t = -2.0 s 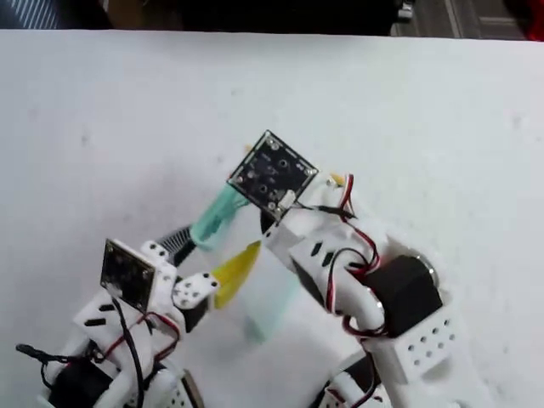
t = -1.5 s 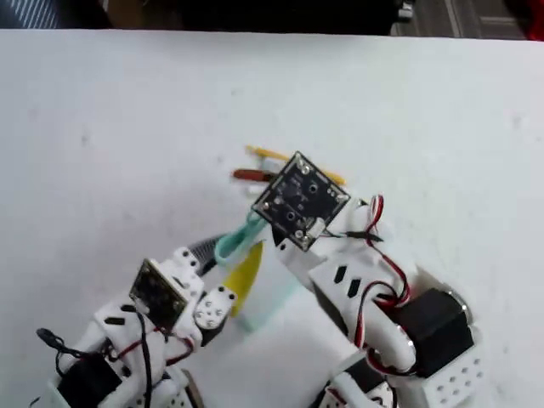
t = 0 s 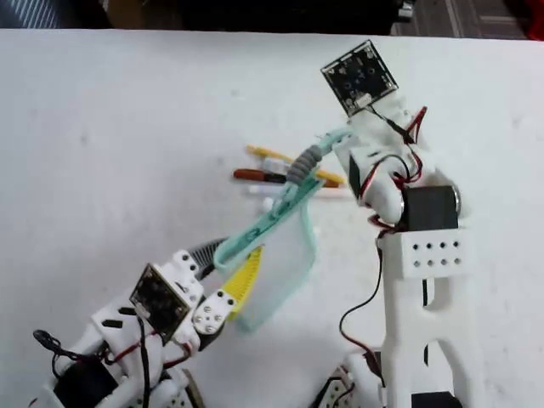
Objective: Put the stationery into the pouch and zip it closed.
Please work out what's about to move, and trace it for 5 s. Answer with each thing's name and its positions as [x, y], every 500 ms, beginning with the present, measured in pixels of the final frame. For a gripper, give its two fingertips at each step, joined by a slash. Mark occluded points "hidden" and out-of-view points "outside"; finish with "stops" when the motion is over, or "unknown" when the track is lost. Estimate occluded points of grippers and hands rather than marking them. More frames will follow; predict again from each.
teal mesh zipper pouch: [271, 247] [253, 241] [251, 241] [254, 240] [258, 240] [259, 244] [259, 245] [259, 240] stops
left gripper: [251, 238]/[262, 247] [231, 226]/[244, 233] [230, 224]/[242, 232] [234, 228]/[245, 235] [241, 234]/[251, 241] [241, 236]/[251, 243] [239, 237]/[256, 248] [237, 235]/[275, 259] [243, 230]/[260, 242] [244, 231]/[253, 238] [241, 237]/[250, 243]
right gripper: [342, 139]/[350, 135] [388, 130]/[397, 126] [366, 153]/[404, 132] [289, 183]/[332, 137] [277, 176]/[307, 137] [278, 182]/[295, 161] [276, 188]/[291, 170] [274, 174]/[290, 157] [278, 173]/[292, 159] [279, 175]/[294, 162] [279, 181]/[292, 168]

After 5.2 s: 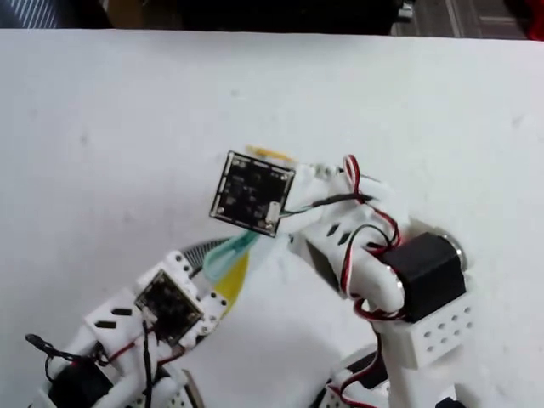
teal mesh zipper pouch: [258, 238] [258, 239] [258, 235] [262, 235] [263, 232] [263, 233] [265, 234] [267, 236] [265, 235] [264, 233] [245, 218]
left gripper: [241, 239]/[249, 246] [241, 239]/[249, 246] [241, 240]/[250, 247] [243, 241]/[252, 251] [243, 241]/[252, 251] [243, 241]/[252, 251] [244, 242]/[256, 253] [246, 242]/[262, 257] [245, 241]/[258, 253] [244, 239]/[255, 250] [223, 224]/[235, 232]
right gripper: [279, 184]/[292, 171] [277, 185]/[300, 157] [279, 187]/[298, 167] [283, 196]/[311, 156] [305, 234]/[336, 189] [298, 255]/[325, 223] [290, 244]/[314, 218] [296, 231]/[320, 209] [304, 210]/[320, 196] [311, 189]/[321, 182] [314, 191]/[343, 167]

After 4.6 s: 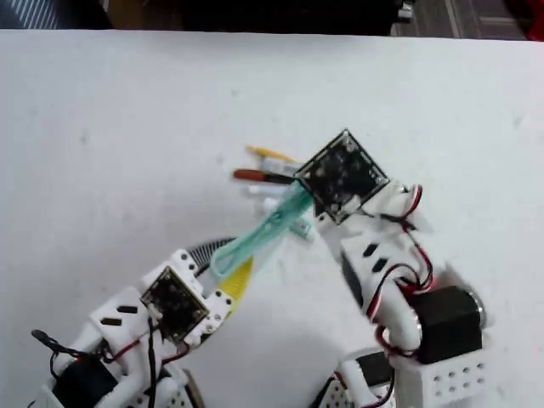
teal mesh zipper pouch: [264, 233] [241, 214] [218, 196] [203, 192] [194, 190] [194, 190] [199, 191] [214, 194] [218, 197] stops
yellow pen: [296, 165] [296, 165] [296, 165] [296, 165] [296, 165] [296, 165] [302, 159] [319, 145] [346, 79] [336, 48] [294, 55]
left gripper: [244, 239]/[254, 249] [218, 220]/[231, 228] [192, 201]/[207, 207] [177, 191]/[192, 194] [168, 185]/[183, 186] [168, 185]/[183, 186] [176, 188]/[190, 189] [195, 193]/[207, 197] [201, 200]/[213, 205] [201, 204]/[212, 210] [205, 204]/[219, 212]
right gripper: [313, 185]/[321, 179] [315, 193]/[348, 164] [316, 201]/[375, 148] [320, 176]/[357, 148] [322, 172]/[338, 155] [315, 176]/[323, 163] [316, 169]/[320, 162] [329, 156]/[335, 150] [354, 105]/[361, 100] [347, 97]/[359, 89] [306, 108]/[323, 97]

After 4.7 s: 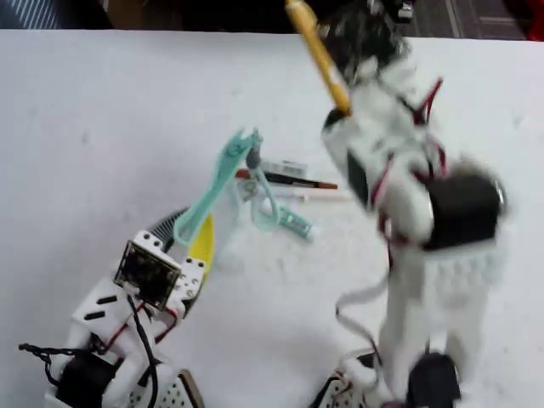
teal mesh zipper pouch: [217, 200] [222, 200] [228, 201] [233, 200] [231, 197] [228, 193] [227, 191] [216, 192] stops
yellow pen: [320, 55] [277, 55] [235, 55] [154, 73] [142, 111] [155, 126] [192, 124] [216, 126] stops
left gripper: [201, 205]/[212, 211] [207, 203]/[223, 213] [212, 202]/[233, 216] [218, 202]/[239, 218] [211, 199]/[232, 214] [199, 195]/[220, 210] [196, 195]/[217, 211] [193, 191]/[215, 201] [194, 190]/[216, 198] stops
right gripper: [333, 111]/[348, 101] [288, 106]/[306, 95] [243, 100]/[263, 88] [178, 126]/[197, 109] [168, 160]/[184, 142] [172, 166]/[187, 152] [195, 163]/[212, 153] [209, 158]/[248, 129] [240, 116]/[290, 90] [239, 99]/[276, 83] [228, 94]/[248, 86]

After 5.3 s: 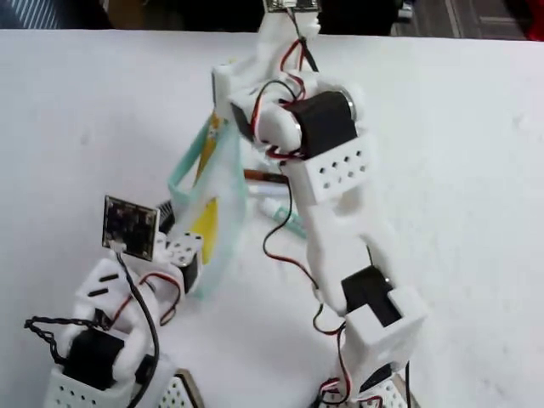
teal mesh zipper pouch: [212, 193] [216, 196] [208, 196] [192, 196] [156, 194] [163, 193] [163, 193] [169, 193] [204, 196] [226, 198] [239, 205]
yellow pen: [214, 126] [187, 153] [190, 184] [183, 209] [150, 212] [158, 211] [158, 211] [163, 212] hidden hidden hidden
white and pink pen: [302, 194] hidden hidden [302, 194] [302, 194] [301, 192] [300, 184] [309, 189] [324, 125] [321, 102] [300, 107]
red and black marker: [286, 179] hidden hidden [286, 179] [286, 179] [286, 177] [287, 168] [293, 170] [292, 175] stops
small white eraser with barcode: [285, 167] hidden hidden [285, 167] [285, 167] [285, 166] [287, 159] [288, 156] [288, 156] [288, 156] hidden
left gripper: [195, 190]/[217, 197] [200, 192]/[228, 207] [190, 192]/[211, 201] [169, 191]/[186, 195] [121, 188]/[142, 188] [134, 187]/[154, 187] [134, 188]/[154, 188] [143, 188]/[162, 189] [184, 196]/[200, 200] [209, 202]/[224, 207] [218, 204]/[241, 216]
right gripper: [221, 92]/[233, 88] [171, 133]/[187, 122] [245, 138]/[265, 125] [302, 151]/[323, 135] [293, 192]/[305, 168] [297, 196]/[307, 174] [300, 192]/[306, 177] [314, 196]/[320, 187] [330, 155]/[341, 148] [321, 137]/[341, 127] [284, 129]/[314, 117]

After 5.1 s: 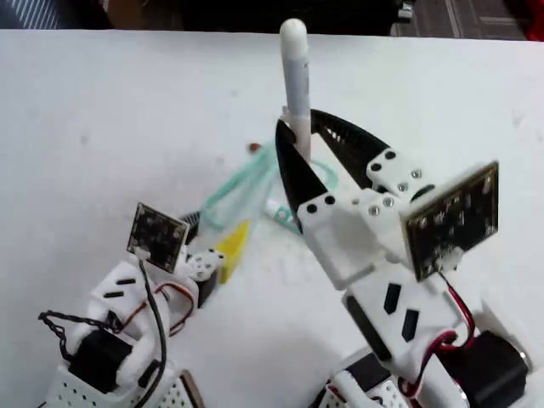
teal mesh zipper pouch: [245, 208] [247, 210] [246, 209] [241, 199] [235, 202] [224, 198] [211, 196] [196, 193] [189, 191] [208, 194] [208, 194]
white and pink pen: [298, 98] [207, 106] [201, 133] [203, 135] [238, 177] [221, 194] [207, 202] [195, 200] [190, 198] [206, 200] [206, 200]
left gripper: [223, 205]/[249, 221] [225, 206]/[250, 222] [225, 206]/[250, 222] [222, 205]/[247, 220] [208, 201]/[231, 214] [203, 201]/[220, 208] [192, 198]/[207, 202] [174, 193]/[191, 196] [167, 191]/[184, 193] [188, 195]/[204, 199] [188, 195]/[204, 199]
right gripper: [280, 120]/[310, 110] [204, 142]/[227, 129] [203, 167]/[223, 156] [202, 162]/[227, 146] [231, 184]/[281, 147] [292, 173]/[322, 150] [306, 181]/[323, 161] [295, 186]/[308, 168] [294, 180]/[303, 172] stops

